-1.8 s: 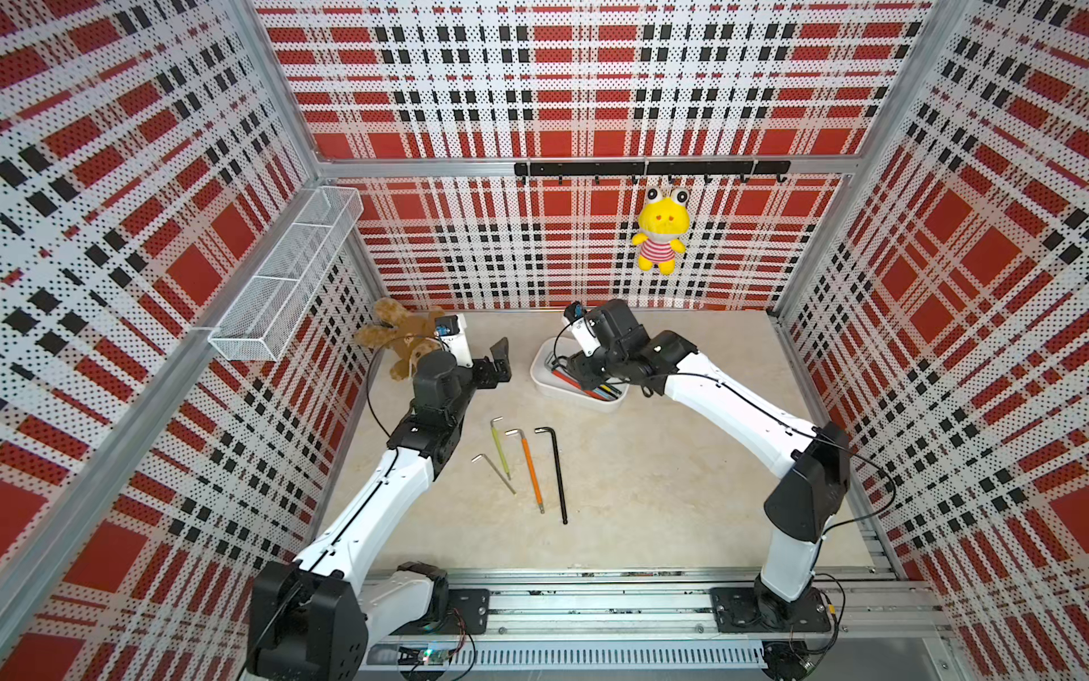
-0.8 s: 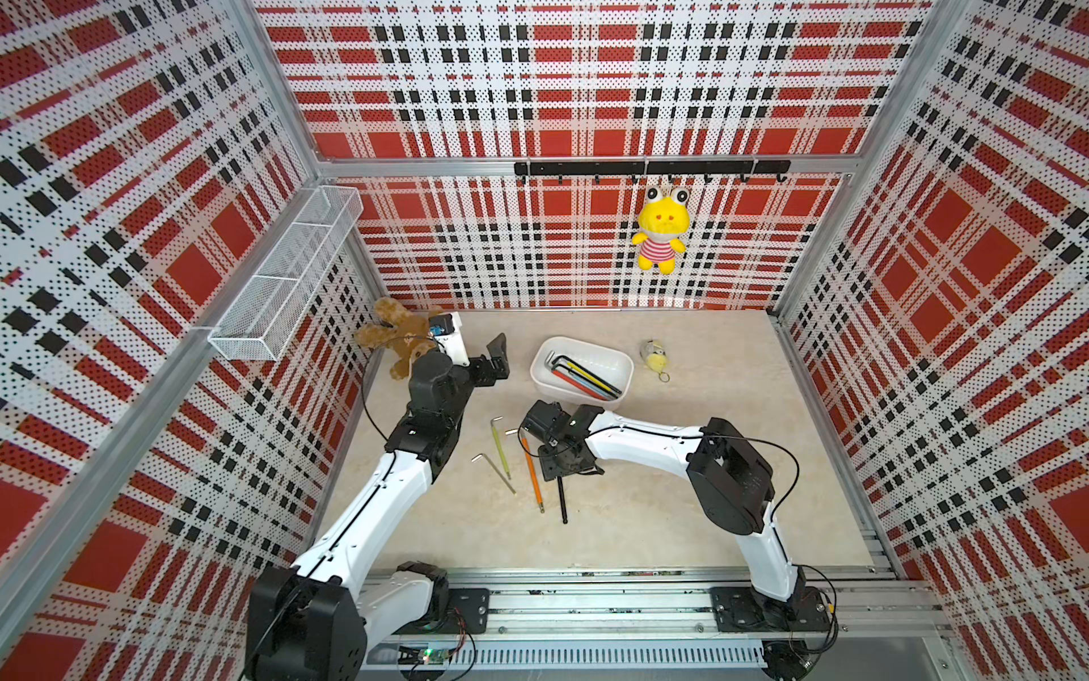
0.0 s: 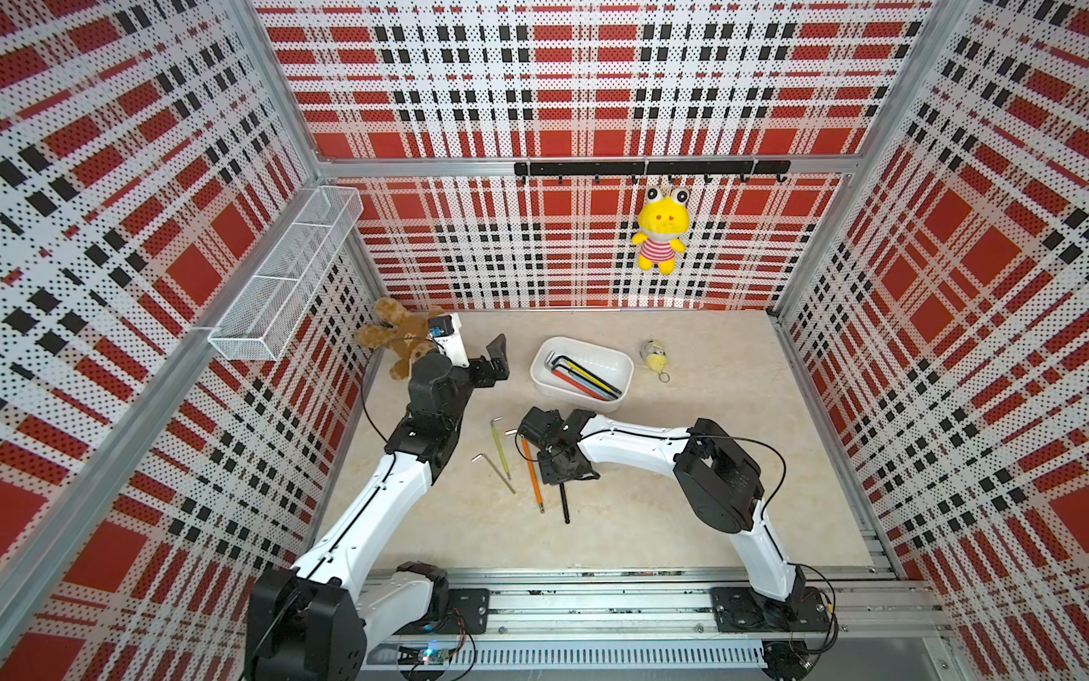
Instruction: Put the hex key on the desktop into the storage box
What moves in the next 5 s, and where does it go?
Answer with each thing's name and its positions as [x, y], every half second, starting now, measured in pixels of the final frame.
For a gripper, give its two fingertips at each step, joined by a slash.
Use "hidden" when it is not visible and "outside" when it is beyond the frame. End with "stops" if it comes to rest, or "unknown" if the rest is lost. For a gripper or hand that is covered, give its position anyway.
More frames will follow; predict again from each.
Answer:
black hex key: [558, 472] [558, 472] [563, 448] [580, 339] [574, 344] [578, 366] [582, 373] [583, 374] [584, 375] hidden [584, 375]
robot's right gripper: [555, 476]/[565, 473] [558, 475]/[563, 474] [566, 450]/[571, 447] [589, 356]/[593, 353] [575, 355]/[578, 352] [581, 370]/[584, 368] [586, 379]/[589, 376] [584, 382]/[593, 375] [579, 372]/[595, 360] [548, 377]/[572, 362] [527, 436]/[555, 426]

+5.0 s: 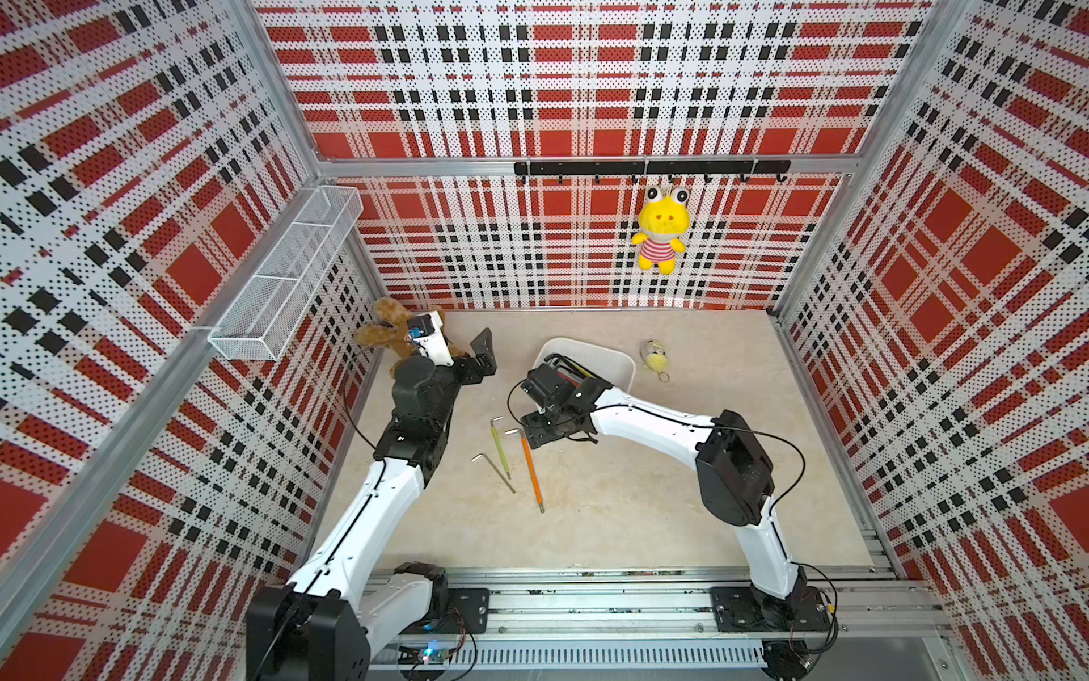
orange hex key: [529, 468] [529, 468] [529, 468] [529, 468] [532, 467] [542, 443] [559, 404] [575, 365] [585, 362] [586, 368] [584, 372]
robot's right gripper: [527, 436]/[555, 426] [518, 459]/[545, 448] [523, 471]/[546, 461] [525, 477]/[544, 468] [534, 474]/[537, 473] [547, 472]/[551, 470] [570, 440]/[573, 438] [580, 371]/[583, 368] [590, 367]/[593, 364] [588, 377]/[591, 374] [587, 381]/[590, 378]

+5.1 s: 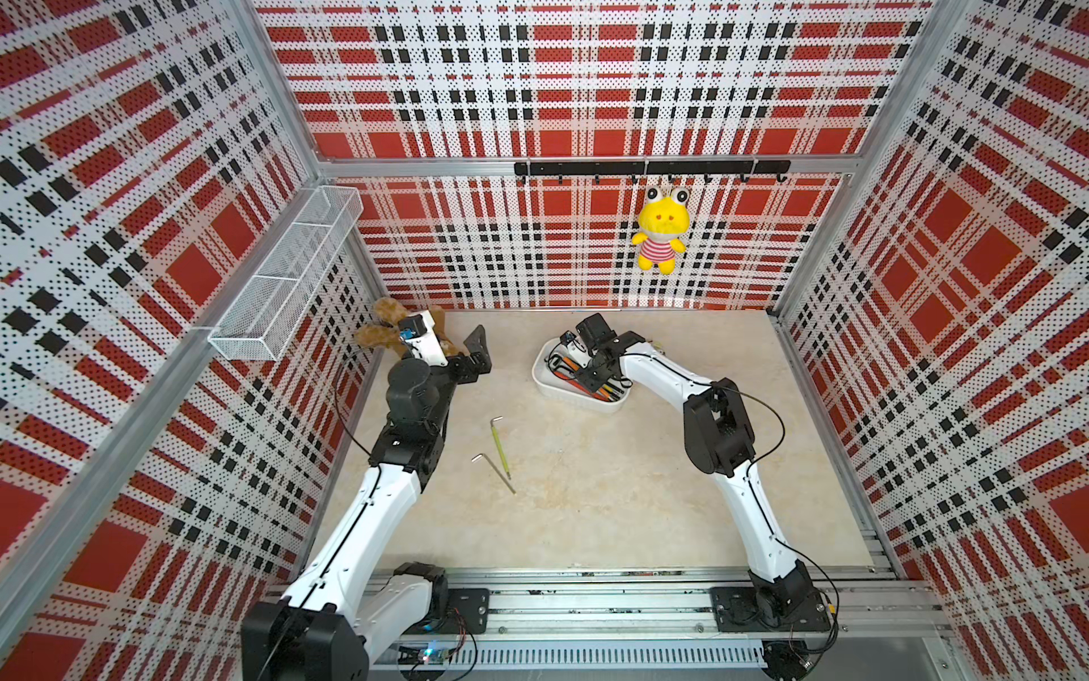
yellow-green hex key: [500, 446] [500, 446] [500, 446] [500, 446] [500, 446] [500, 446] [500, 446] [500, 446] hidden hidden [524, 438]
robot's right gripper: [586, 379]/[589, 376] [580, 382]/[596, 369] [571, 383]/[589, 367] [528, 403]/[547, 389] [504, 446]/[522, 434] [493, 449]/[509, 440] [491, 462]/[506, 453] [495, 463]/[509, 455] [509, 465]/[518, 460] [519, 463]/[522, 461] [536, 453]/[539, 450]

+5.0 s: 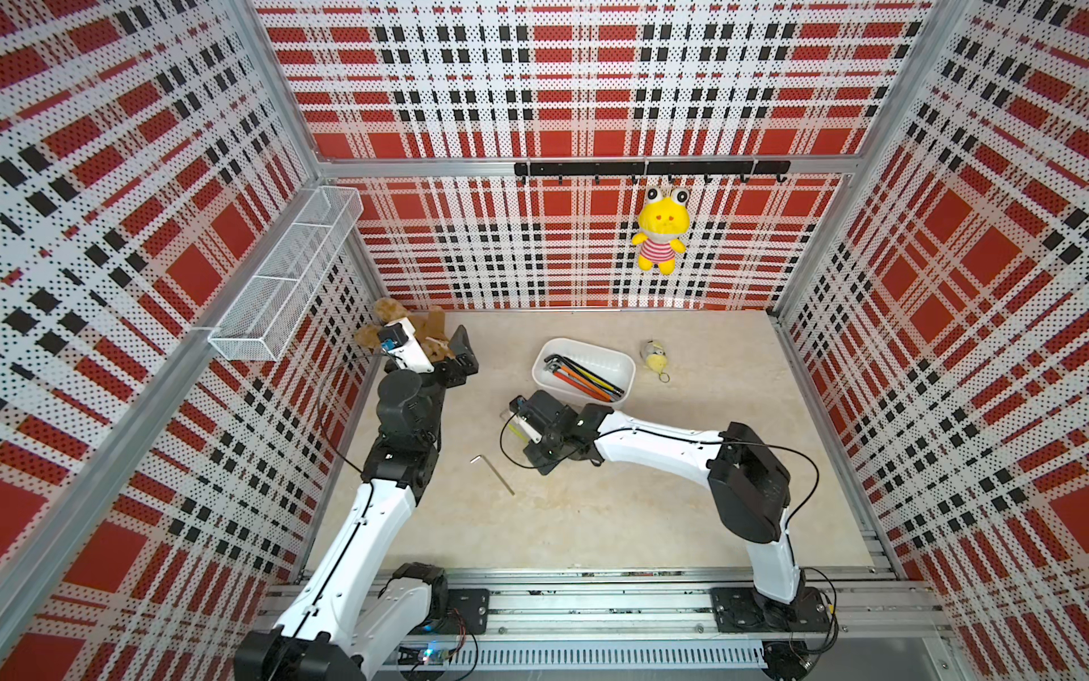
yellow-green hex key: [524, 438] [577, 371] [580, 372] [576, 378] stops
robot's right gripper: [536, 453]/[539, 450] [584, 385]/[587, 382] [593, 390]/[596, 387] [589, 385]/[592, 383] [584, 391]/[594, 381] [578, 388]/[594, 374] [502, 453]/[517, 435] [492, 477]/[507, 462] [492, 490]/[506, 476] [494, 491]/[503, 482] [498, 488]/[500, 486]

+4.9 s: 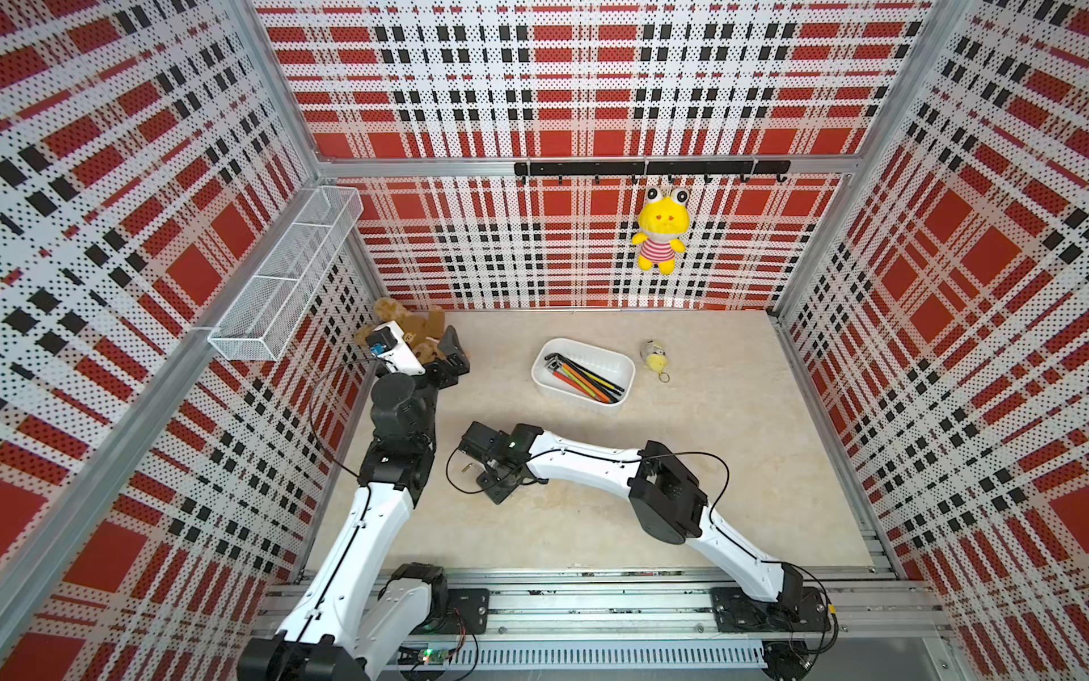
small bronze hex key: [485, 478] [493, 480] [493, 480] hidden hidden hidden hidden [543, 502] [543, 502] hidden hidden
robot's right gripper: [498, 488]/[499, 487] [514, 485]/[516, 483] [494, 470]/[506, 459] [500, 499]/[510, 489] [507, 504]/[515, 496] [517, 505]/[519, 504] [554, 524]/[564, 513] [539, 517]/[553, 501] [540, 504]/[544, 500] [542, 501]/[543, 499] [549, 466]/[550, 464]

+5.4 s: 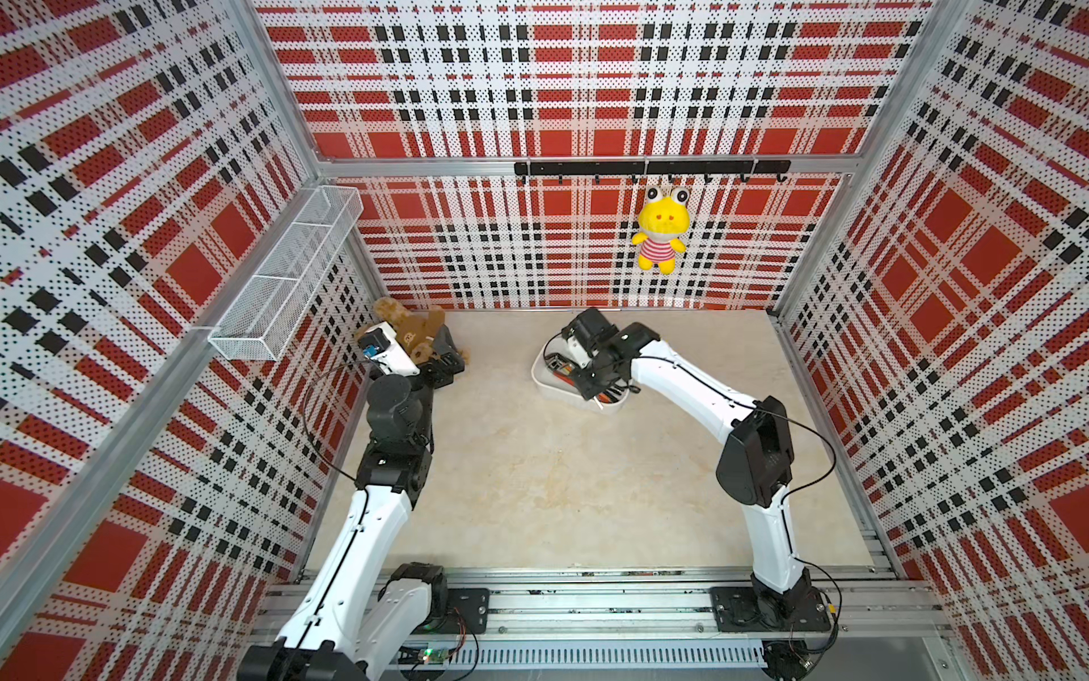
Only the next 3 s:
robot's left gripper: [400, 345]/[445, 328] [399, 346]/[443, 328] [399, 346]/[444, 328] [399, 348]/[444, 329] [395, 383]/[438, 363] [402, 409]/[444, 391] [407, 405]/[450, 391]
robot's right gripper: [584, 387]/[586, 386] [589, 376]/[590, 374] [586, 387]/[590, 384] [574, 368]/[595, 353] [622, 369]/[658, 350] [679, 373]/[721, 364] [701, 404]/[742, 402]

